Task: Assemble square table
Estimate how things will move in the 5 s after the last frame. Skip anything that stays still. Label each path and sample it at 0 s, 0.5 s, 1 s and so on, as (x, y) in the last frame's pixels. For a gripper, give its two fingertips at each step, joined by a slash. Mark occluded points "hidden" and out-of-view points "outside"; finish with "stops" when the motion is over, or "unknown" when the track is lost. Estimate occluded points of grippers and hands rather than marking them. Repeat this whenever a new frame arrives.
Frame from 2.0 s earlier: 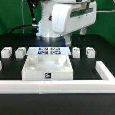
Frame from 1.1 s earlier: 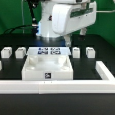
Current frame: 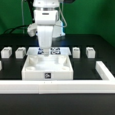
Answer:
white square tabletop: (48, 67) (48, 67) (47, 68) (48, 69) (52, 70) (70, 72) (78, 73) stops
gripper: (46, 55)/(47, 49) (47, 61)/(48, 55) (47, 63)/(48, 59) (47, 61)/(48, 60) (49, 62)/(49, 61) (73, 65)/(73, 64) (74, 65)/(73, 64) (74, 67)/(73, 63) (74, 68)/(73, 61) (76, 64)/(76, 58) (87, 51)/(94, 47)

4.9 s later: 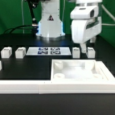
white table leg with tags: (91, 52) (91, 52) (91, 52) (91, 52) (91, 52) (91, 52) (92, 52) (93, 52) (93, 51) (92, 48) (91, 44)
gripper: (87, 51)/(93, 47) (86, 50)/(98, 47) (89, 52)/(103, 49) (86, 48)/(100, 47) (85, 47)/(100, 47) (86, 51)/(101, 52) (87, 51)/(100, 52) (90, 51)/(96, 52) (89, 47)/(96, 47) (89, 43)/(96, 44) (86, 38)/(94, 37)

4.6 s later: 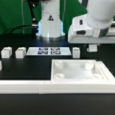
white table leg with tags: (92, 47) (91, 44) (89, 41) (87, 38) (98, 49) (101, 54) (99, 56) (100, 60) (101, 61) (101, 61) (100, 63)
gripper: (88, 47)/(95, 47) (87, 39)/(94, 39) (85, 37)/(93, 36) (82, 38)/(91, 37) (91, 48)/(100, 47) (95, 54)/(104, 53) (93, 56)/(102, 55) (95, 60)/(103, 59) (95, 61)/(104, 60) (95, 60)/(104, 59) (93, 62)/(102, 61)

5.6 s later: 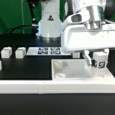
gripper: (94, 65)/(102, 64) (88, 66)/(107, 64) (88, 66)/(107, 64) (85, 61)/(106, 58) (86, 62)/(107, 58) (91, 64)/(112, 61) (95, 64)/(105, 62) (94, 63)/(105, 64) (96, 64)/(104, 66) (100, 63)/(104, 66) (93, 62)/(112, 66)

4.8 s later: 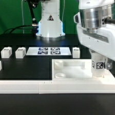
gripper: (99, 63)/(106, 67) (93, 62)/outside (92, 64)/(114, 62) (95, 63)/(106, 63) (93, 63)/(101, 65) (93, 63)/(96, 66) (91, 62)/(106, 67) (87, 64)/(110, 64) (92, 64)/(104, 64) (94, 64)/(103, 65) (97, 63)/(101, 67)

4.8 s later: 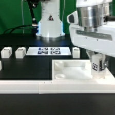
white square tabletop: (79, 73) (78, 73) (78, 73) (78, 73) (78, 73) (79, 73) (78, 72) (77, 71) (76, 71) (76, 73) (76, 73)
white table leg with tags: (98, 67) (99, 67) (99, 67) (99, 67) (99, 67) (100, 67) (100, 67) (98, 67) (97, 67) (96, 67) (96, 67)
gripper: (96, 63)/(102, 66) (101, 64)/(101, 67) (95, 63)/(110, 67) (89, 64)/(110, 66) (94, 65)/(103, 67) (95, 65)/(101, 68) (99, 65)/(98, 68) (98, 64)/(96, 68) (99, 63)/(95, 70) (100, 53)/(98, 60) (100, 54)/(98, 61)

